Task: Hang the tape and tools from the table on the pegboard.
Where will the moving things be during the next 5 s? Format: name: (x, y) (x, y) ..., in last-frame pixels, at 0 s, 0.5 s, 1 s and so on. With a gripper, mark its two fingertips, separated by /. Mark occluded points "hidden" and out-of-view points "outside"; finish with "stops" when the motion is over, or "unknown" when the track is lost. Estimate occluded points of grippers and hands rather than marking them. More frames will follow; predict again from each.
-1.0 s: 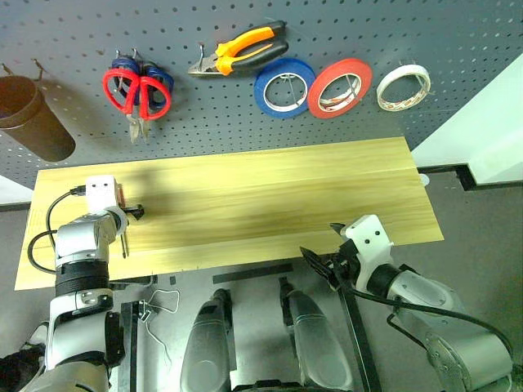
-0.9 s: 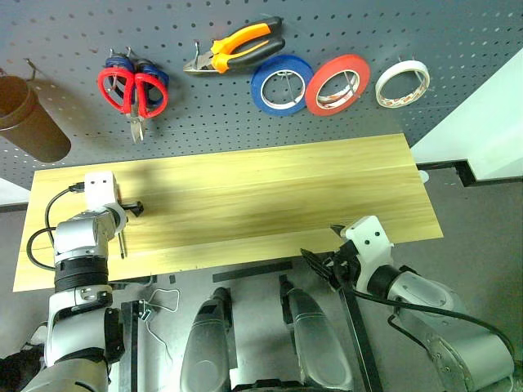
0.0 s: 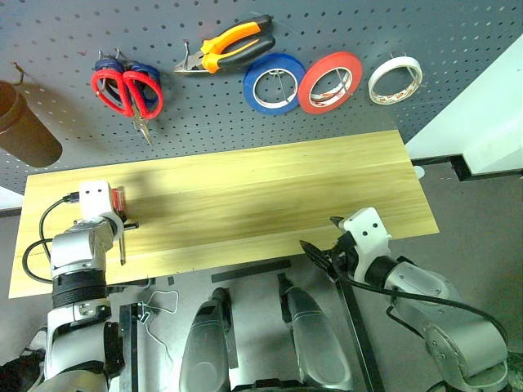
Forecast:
red-handled screwdriver: (119, 222) (145, 230) (170, 238) (110, 159) (87, 97) (74, 83) (56, 93) (47, 112) (77, 134) (129, 138) (151, 141)
left gripper: (114, 216)/(123, 215) (141, 221)/(151, 222) (168, 226)/(178, 229) (102, 144)/(117, 145) (74, 79)/(93, 81) (61, 67)/(79, 67) (34, 75)/(57, 69) (0, 63)/(35, 53) (0, 21)/(46, 15) (43, 45)/(101, 44) (131, 105)/(187, 120)
right gripper: (299, 240)/(329, 217) (303, 214)/(335, 193) (306, 187)/(340, 168) (284, 216)/(310, 189) (280, 231)/(300, 200) (289, 245)/(307, 212) (298, 253)/(316, 219) (293, 247)/(311, 214) (270, 229)/(289, 198) (256, 217)/(275, 187) (261, 226)/(282, 199)

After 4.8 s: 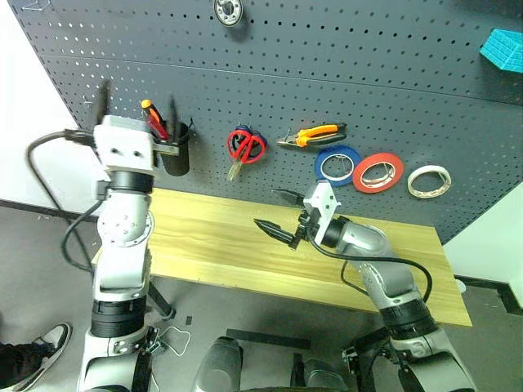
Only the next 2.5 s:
red-handled screwdriver: (164, 136) (130, 149) (97, 162) (88, 165) stops
left gripper: (107, 79)/(172, 93) (166, 143)/(211, 161) (224, 208)/(250, 228) (241, 223)/(263, 245) (246, 225)/(267, 247) (249, 231)/(270, 255)
right gripper: (253, 220)/(272, 190) (273, 235)/(296, 212) (293, 250)/(320, 234) (293, 253)/(320, 238) (288, 255)/(314, 240) (282, 263)/(308, 248)

